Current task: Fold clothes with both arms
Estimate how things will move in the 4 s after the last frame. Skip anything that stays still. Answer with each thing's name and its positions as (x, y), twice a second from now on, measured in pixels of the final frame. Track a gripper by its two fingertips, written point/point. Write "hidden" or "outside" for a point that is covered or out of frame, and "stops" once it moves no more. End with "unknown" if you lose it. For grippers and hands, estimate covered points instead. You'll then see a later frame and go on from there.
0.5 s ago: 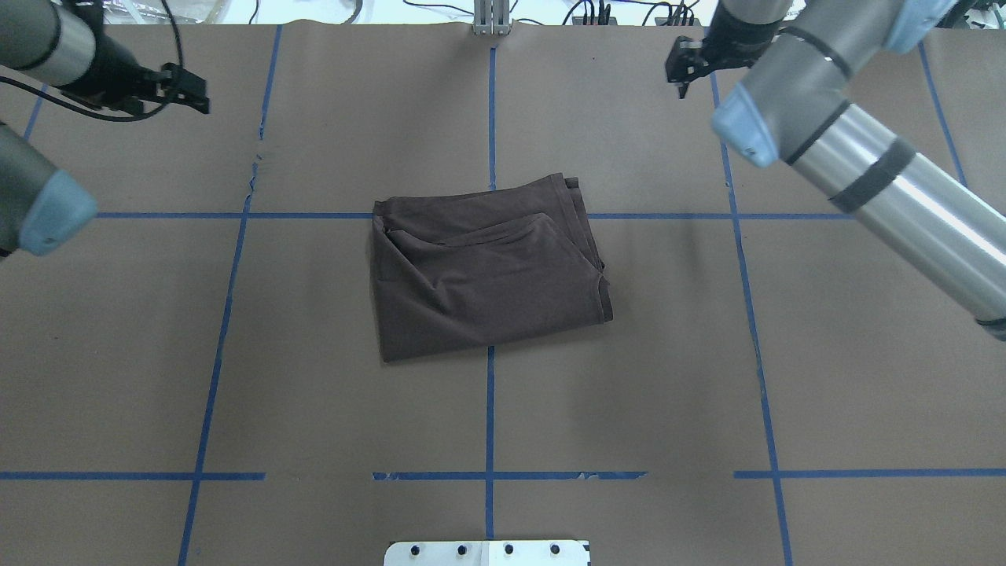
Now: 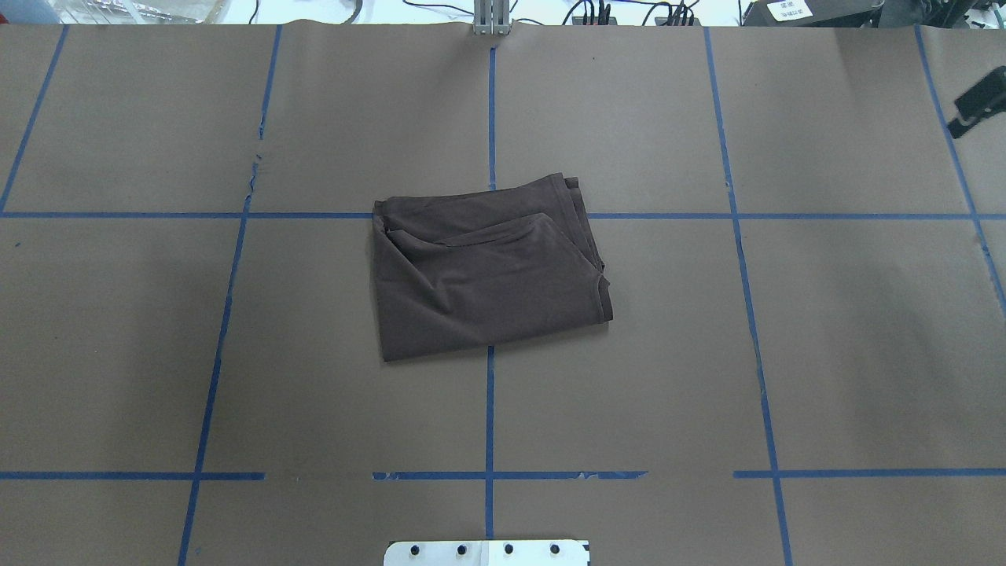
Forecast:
robot's right gripper: (953, 134)/outside outside outside outside outside outside stops

